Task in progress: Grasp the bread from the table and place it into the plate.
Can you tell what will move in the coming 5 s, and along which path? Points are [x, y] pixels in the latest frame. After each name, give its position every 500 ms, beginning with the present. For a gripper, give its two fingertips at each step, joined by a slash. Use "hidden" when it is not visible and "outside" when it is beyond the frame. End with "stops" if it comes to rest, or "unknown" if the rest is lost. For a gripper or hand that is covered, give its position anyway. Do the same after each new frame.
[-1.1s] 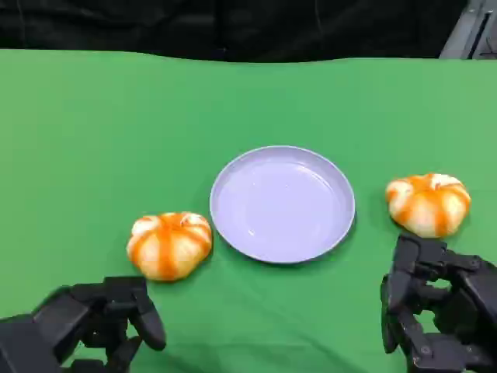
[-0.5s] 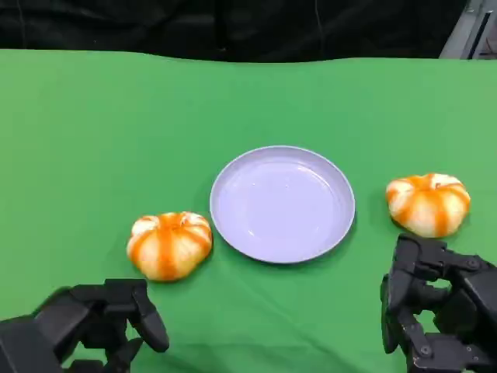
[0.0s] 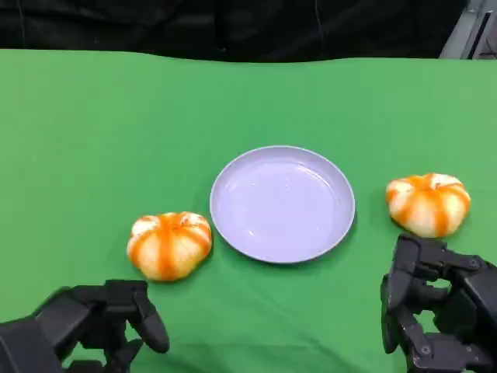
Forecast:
orange-striped bread bun: [169, 246] [169, 246] [169, 246] [169, 246] [169, 246] [169, 239] [164, 232] [158, 214] [203, 199] [281, 193] [292, 208]
left gripper: [137, 343]/[163, 349] [147, 317]/[162, 285] [156, 292]/[161, 222] [168, 282]/[167, 204] [181, 283]/[177, 217] [185, 274]/[179, 214] [176, 261]/[174, 213] [171, 242]/[167, 199] [214, 231]/[213, 185] [287, 227]/[292, 180] [296, 233]/[308, 185]
right gripper: [399, 311]/[390, 350] [397, 311]/[387, 350] [394, 311]/[385, 350] [392, 311]/[383, 351] [392, 312]/[382, 353] [392, 313]/[383, 354] [392, 314]/[383, 355] [394, 313]/[384, 355] [394, 315]/[385, 356] [393, 318]/[384, 359] [389, 321]/[380, 362]

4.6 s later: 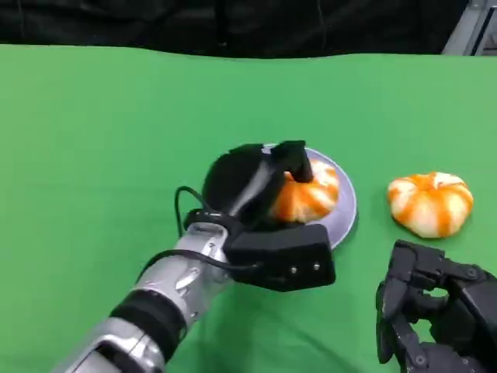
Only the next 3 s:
orange-striped bread bun: [297, 191] [291, 213] [286, 230] stops
left gripper: [301, 226]/[308, 179] [294, 235]/[308, 186] [284, 242]/[304, 188] [254, 234]/[283, 193] [221, 233]/[250, 237] [187, 280]/[191, 287] [154, 328]/[132, 337]
right gripper: [393, 319]/[384, 360] [389, 321]/[379, 362] [385, 323]/[375, 363] [385, 320]/[374, 360] [388, 315]/[376, 354] [396, 312]/[385, 349] [404, 308]/[394, 344]

